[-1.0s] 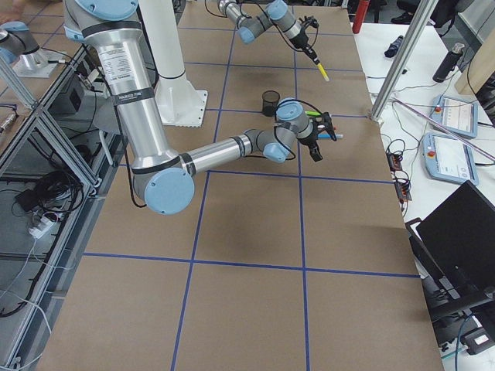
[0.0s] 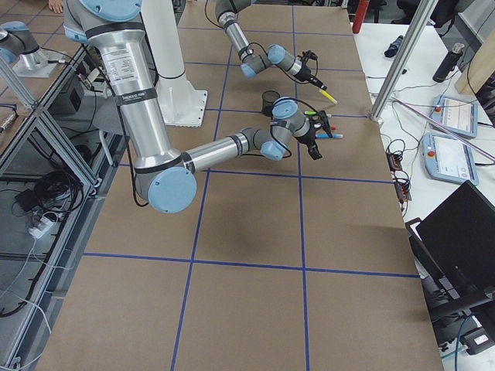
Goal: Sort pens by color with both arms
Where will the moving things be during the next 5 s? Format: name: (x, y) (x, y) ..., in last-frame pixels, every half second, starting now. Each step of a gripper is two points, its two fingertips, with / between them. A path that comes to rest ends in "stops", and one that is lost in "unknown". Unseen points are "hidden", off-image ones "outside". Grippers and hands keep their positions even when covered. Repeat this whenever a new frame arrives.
robot's left gripper: (324, 88)/(326, 89) (317, 82)/(321, 88) (311, 52)/(311, 62) (308, 16)/(306, 27) (288, 2)/(286, 9) outside/(279, 3) stops
robot's right gripper: (315, 140)/(320, 157) (316, 139)/(320, 156) (329, 145)/(332, 163) (334, 168)/(339, 188) (318, 198)/(319, 223) (311, 208)/(311, 233) (309, 209)/(309, 234) (304, 211)/(304, 235) (300, 213)/(301, 238) stops

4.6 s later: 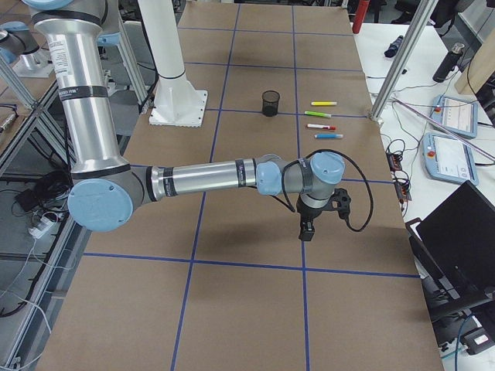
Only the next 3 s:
robot's right gripper: (300, 213)/(301, 238) (298, 211)/(300, 236) (294, 210)/(296, 235) (294, 209)/(296, 233) (294, 208)/(296, 233) (292, 218)/(294, 242) (287, 223)/(288, 248)

